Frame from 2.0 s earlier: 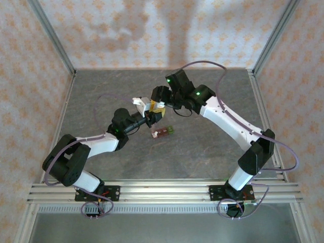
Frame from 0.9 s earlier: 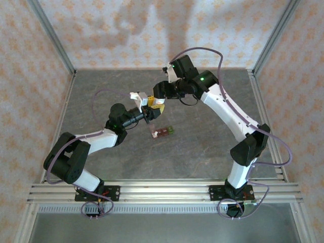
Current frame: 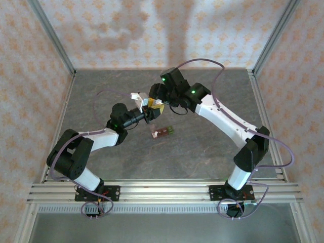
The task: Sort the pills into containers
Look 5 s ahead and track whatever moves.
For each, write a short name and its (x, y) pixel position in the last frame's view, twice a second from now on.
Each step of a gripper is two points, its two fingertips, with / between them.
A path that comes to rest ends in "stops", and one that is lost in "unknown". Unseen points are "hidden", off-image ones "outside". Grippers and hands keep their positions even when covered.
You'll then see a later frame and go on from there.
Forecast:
robot's right gripper: (153, 93)/(166, 97) (166, 80)/(180, 84) (155, 93)/(166, 94) (155, 95)/(163, 96) (155, 96)/(161, 96) (150, 94)/(163, 97) (155, 85)/(169, 86) (152, 94)/(163, 94) (155, 94)/(161, 94) (154, 94)/(161, 96) (162, 82)/(176, 86)

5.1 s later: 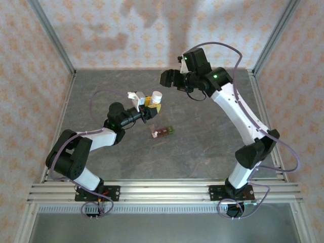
robot's right gripper: (162, 82)/(175, 85) (152, 93)/(164, 94) (154, 95)/(160, 96) (155, 95)/(161, 97) (157, 87)/(171, 91) (154, 94)/(166, 94) (153, 97)/(162, 97) (156, 99)/(162, 99) (153, 94)/(165, 98) (153, 88)/(165, 89) (154, 95)/(162, 95)

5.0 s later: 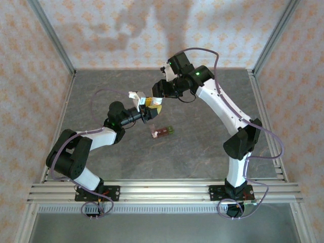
robot's right gripper: (154, 95)/(162, 95) (157, 96)/(162, 98) (156, 87)/(170, 91) (152, 91)/(165, 93) (153, 96)/(161, 97) (154, 97)/(161, 99) (154, 90)/(168, 94) (152, 96)/(163, 95) (154, 98)/(160, 98) (150, 96)/(163, 99) (158, 88)/(172, 89)

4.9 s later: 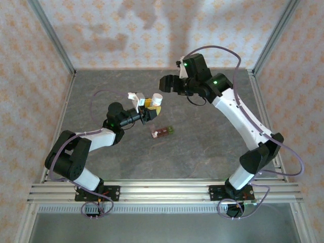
robot's right gripper: (161, 86)/(175, 88) (154, 94)/(165, 95) (154, 97)/(161, 97) (154, 98)/(162, 101) (171, 76)/(185, 83) (156, 90)/(168, 92) (154, 93)/(163, 94) (155, 94)/(162, 96) (152, 92)/(165, 98) (157, 88)/(170, 89) (153, 98)/(163, 98)

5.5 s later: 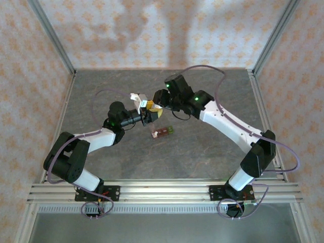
white pill bottle: (158, 104) (157, 99) (158, 88) (158, 88) (158, 87) (158, 87) (157, 88) (158, 89) (159, 90) stops
robot's left gripper: (158, 104)/(161, 109) (156, 100)/(160, 105) (157, 89)/(162, 93) (158, 89)/(162, 93) (158, 88)/(162, 92) (157, 88)/(161, 92) (157, 89)/(161, 93) (158, 89)/(162, 93) (159, 90)/(162, 94) stops
robot's right gripper: (156, 99)/(163, 101) (160, 86)/(174, 91) (161, 79)/(176, 80) (155, 80)/(168, 81) (152, 81)/(163, 82) (154, 81)/(161, 81) (153, 80)/(162, 84) (158, 74)/(172, 78) (151, 86)/(163, 86) (153, 86)/(162, 86) (155, 86)/(162, 88)

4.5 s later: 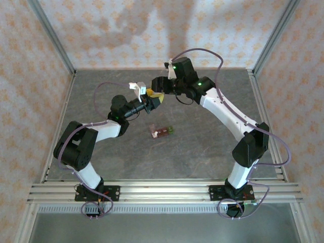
robot's right gripper: (153, 86)/(162, 86) (155, 86)/(162, 88) (151, 84)/(165, 88) (159, 80)/(172, 82) (154, 85)/(165, 86) (153, 83)/(162, 84) (155, 84)/(161, 85) (156, 82)/(162, 85) (167, 71)/(180, 76) (155, 84)/(167, 85) (153, 83)/(163, 84)

